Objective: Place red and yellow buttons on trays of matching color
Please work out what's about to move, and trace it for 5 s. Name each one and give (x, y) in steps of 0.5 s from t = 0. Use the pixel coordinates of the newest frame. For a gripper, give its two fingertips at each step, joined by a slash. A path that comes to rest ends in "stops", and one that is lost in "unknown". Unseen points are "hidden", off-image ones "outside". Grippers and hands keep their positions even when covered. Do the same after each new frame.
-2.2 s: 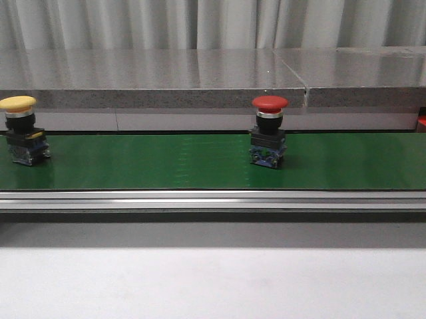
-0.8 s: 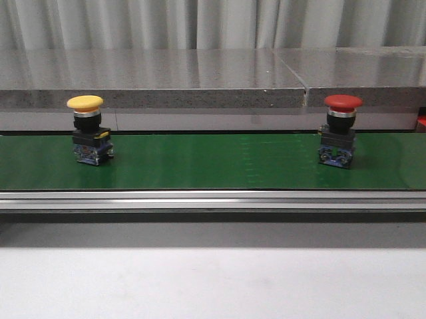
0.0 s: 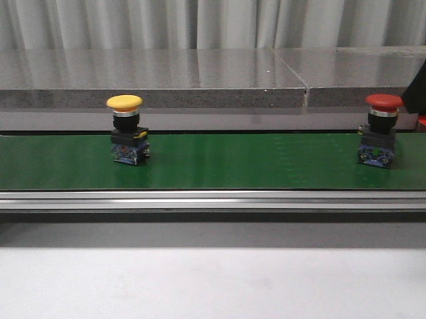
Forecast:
red mushroom push button: (380, 131) (403, 131) (415, 130) hidden hidden hidden hidden hidden hidden hidden hidden
yellow mushroom push button: (128, 130) (152, 130) (176, 130) (199, 130) (223, 129) (246, 129) (270, 129) (295, 129) (320, 128) (345, 128) (371, 128)
robot's right gripper: (416, 101)/outside (391, 119)/outside (396, 100)/(420, 104) outside outside outside outside outside outside outside outside

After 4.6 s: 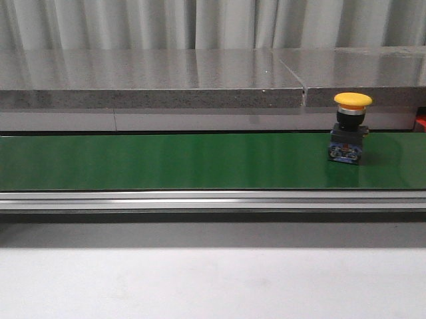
yellow mushroom push button: (349, 128) (376, 128) (401, 128) (417, 128) hidden hidden hidden hidden hidden hidden hidden
robot's right gripper: outside outside (393, 104)/outside (397, 119)/(418, 120) outside outside outside outside outside outside outside

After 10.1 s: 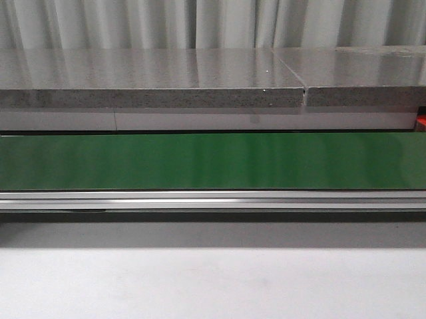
red push button with yellow tab: hidden hidden hidden hidden hidden hidden hidden hidden (0, 130) (16, 130) (36, 130)

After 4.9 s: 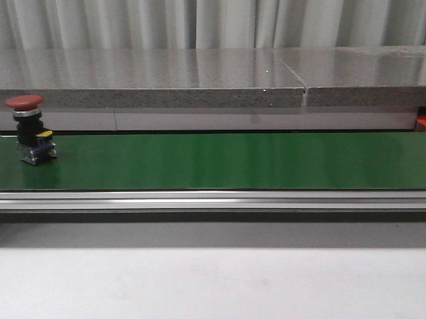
red push button with yellow tab: (31, 130) (57, 130) (82, 130) (107, 129) (133, 129) (156, 129) (178, 129) (200, 129) (222, 129) (246, 128) (269, 128)

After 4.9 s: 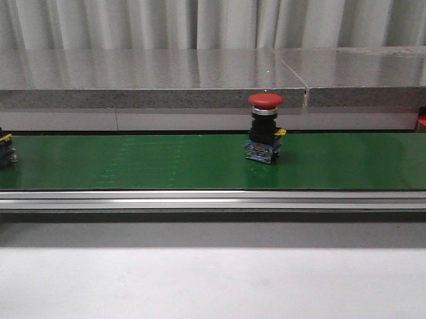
red push button with yellow tab: (264, 128) (288, 128) (312, 128) (336, 128) (360, 127) (385, 127) (409, 126) (423, 99) hidden hidden hidden
yellow push button with yellow tab: (0, 136) (16, 136) (35, 136) (59, 135) (83, 135) (108, 135) (132, 134) (157, 134) (182, 134) (207, 134) (232, 134)
robot's right gripper: outside outside outside outside outside outside (394, 116)/outside (401, 104)/(424, 105) outside outside outside

